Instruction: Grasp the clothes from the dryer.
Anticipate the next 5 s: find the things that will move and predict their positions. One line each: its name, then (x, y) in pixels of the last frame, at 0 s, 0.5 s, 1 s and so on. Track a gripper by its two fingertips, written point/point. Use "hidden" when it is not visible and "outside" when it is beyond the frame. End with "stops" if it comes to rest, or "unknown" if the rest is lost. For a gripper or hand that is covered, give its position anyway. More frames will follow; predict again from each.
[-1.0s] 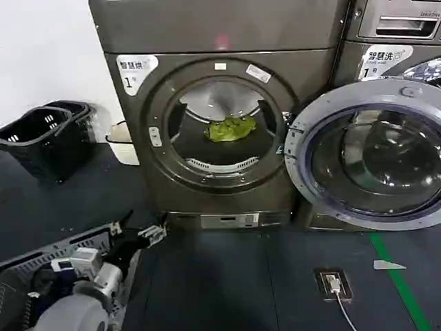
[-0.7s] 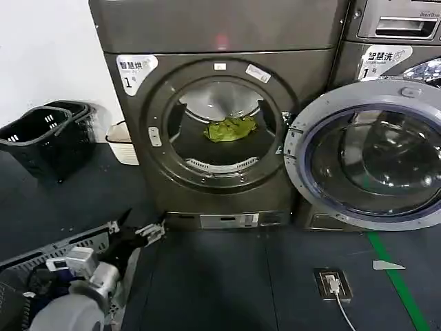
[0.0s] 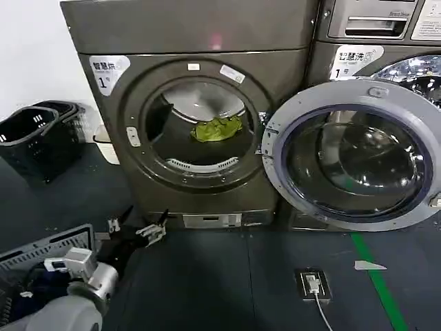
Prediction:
green cloth: (216, 129) (209, 129) (207, 131) (207, 135) (206, 141) (207, 148) (206, 154) (202, 162) (202, 172) (199, 186) hidden

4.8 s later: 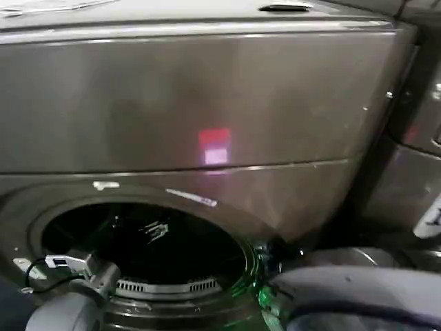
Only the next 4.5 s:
gripper: (134, 201)/(170, 207) (137, 199)/(172, 205) (132, 184)/(163, 188) (144, 178)/(171, 184) (163, 189)/(187, 194) (171, 194)/(189, 199) (174, 196)/(186, 199) (177, 197)/(183, 199) (172, 181)/(176, 183) (170, 181)/(174, 182)

